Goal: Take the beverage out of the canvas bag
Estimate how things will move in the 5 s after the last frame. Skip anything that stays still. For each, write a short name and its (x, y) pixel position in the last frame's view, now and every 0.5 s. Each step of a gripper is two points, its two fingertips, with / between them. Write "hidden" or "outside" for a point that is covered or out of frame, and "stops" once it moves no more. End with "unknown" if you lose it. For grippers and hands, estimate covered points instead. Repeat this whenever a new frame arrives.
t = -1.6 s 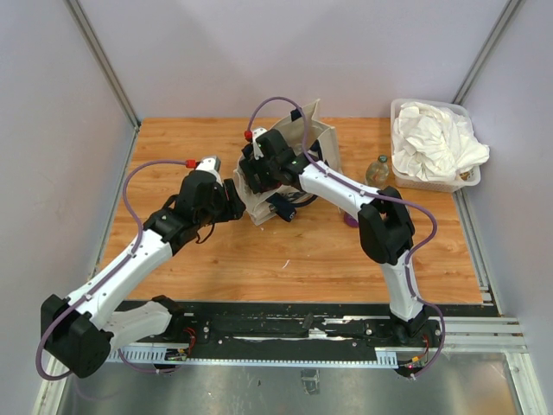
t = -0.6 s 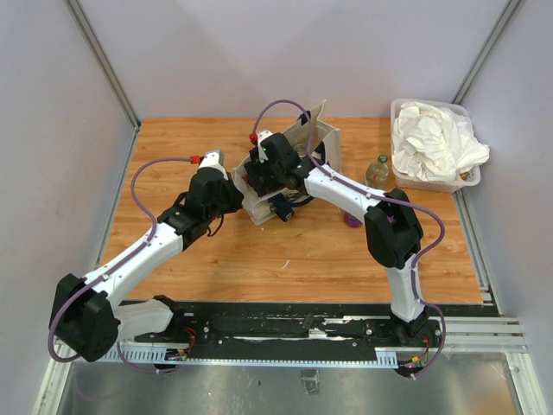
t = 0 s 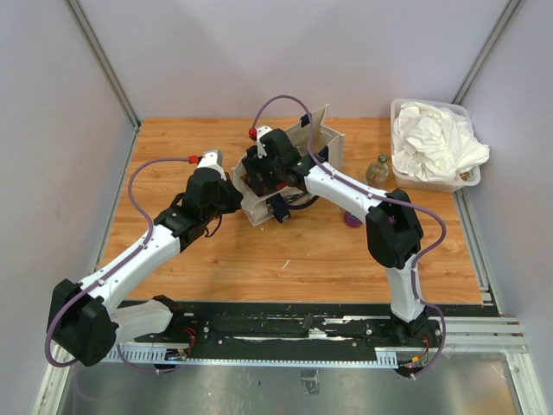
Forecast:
purple soda can: hidden hidden hidden hidden (261, 174) (291, 170) (343, 215) (360, 254) (361, 248) stops
robot's left gripper: (241, 194)/(241, 194) (243, 194)/(243, 194) (244, 195)/(244, 195) (245, 195)/(245, 195) (247, 194)/(248, 194) (249, 198)/(250, 198) (253, 204)/(254, 203) (254, 207)/(256, 207) stops
robot's right gripper: (252, 184)/(272, 173) (245, 187)/(265, 176) (245, 186)/(260, 178) (248, 187)/(263, 178) (248, 166)/(265, 155) (269, 155)/(289, 143) (347, 208)/(371, 202) (350, 244)/(372, 241) (355, 233)/(377, 235) (352, 238)/(383, 241) (349, 170)/(381, 168)

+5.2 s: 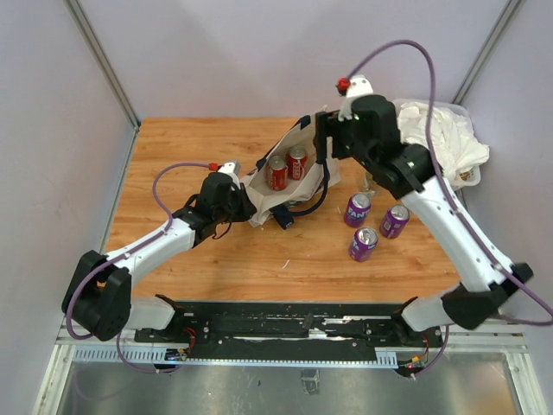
red cola can: (277, 173) (277, 173) (277, 173) (277, 173) (277, 173) (277, 173) (277, 172) (275, 171) (275, 156) hidden hidden
robot's right gripper: (316, 140)/(344, 134) (279, 163)/(297, 157) (271, 177)/(295, 169) (270, 180)/(295, 172) (264, 175)/(287, 168) (266, 171)/(286, 165) (267, 171)/(285, 165) (263, 167)/(281, 159) (269, 144)/(291, 135) (299, 186)/(323, 175) (301, 216)/(324, 206)

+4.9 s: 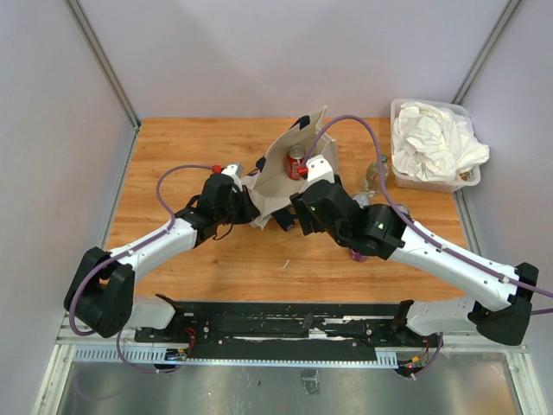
red cola can: hidden hidden hidden (308, 235) (320, 248) stops
robot's right gripper: (302, 213)/(325, 202) (300, 225)/(321, 216) (298, 226)/(319, 219) (294, 227)/(315, 220) (311, 244)/(332, 239) (313, 247)/(345, 242) (298, 186)/(324, 179) (295, 149)/(310, 147) (283, 163)/(310, 156) (288, 162)/(314, 155) (287, 162)/(309, 157)

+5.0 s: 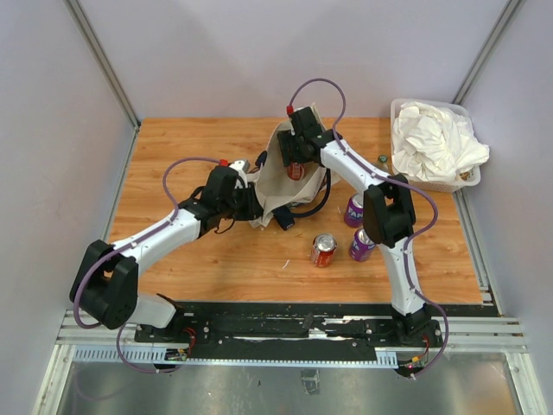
red cola can: (296, 163) (296, 166) (296, 156) (301, 157) hidden hidden hidden hidden hidden hidden (282, 251)
robot's right gripper: (287, 162)/(308, 157) (289, 163)/(306, 158) (291, 138)/(310, 132) (300, 153)/(322, 141) (299, 215)/(320, 199) (294, 234)/(313, 219) (294, 242)/(313, 228) (291, 240)/(310, 227) (291, 244)/(310, 231) (277, 255)/(294, 242) (271, 253)/(288, 241)

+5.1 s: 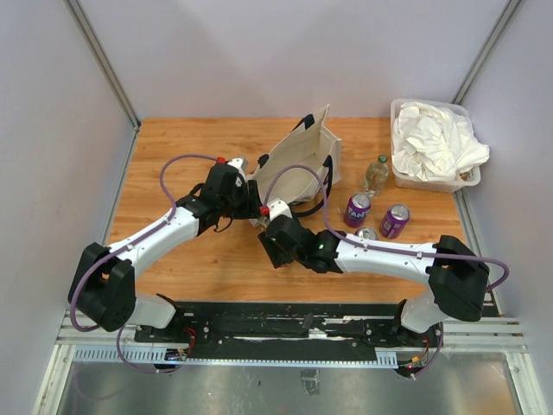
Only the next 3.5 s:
robot's left gripper: (248, 210)/(264, 209) (243, 208)/(269, 207) (242, 189)/(270, 188) (227, 178)/(256, 177) (192, 183)/(222, 177) (179, 193)/(210, 186) (170, 201)/(201, 193) (169, 204)/(200, 196)
robot's right gripper: (271, 252)/(288, 241) (267, 252)/(294, 235) (283, 225)/(314, 211) (377, 200)/(415, 206) (404, 189)/(444, 198) (441, 196)/(476, 215) (434, 209)/(469, 229) (436, 214)/(471, 234)

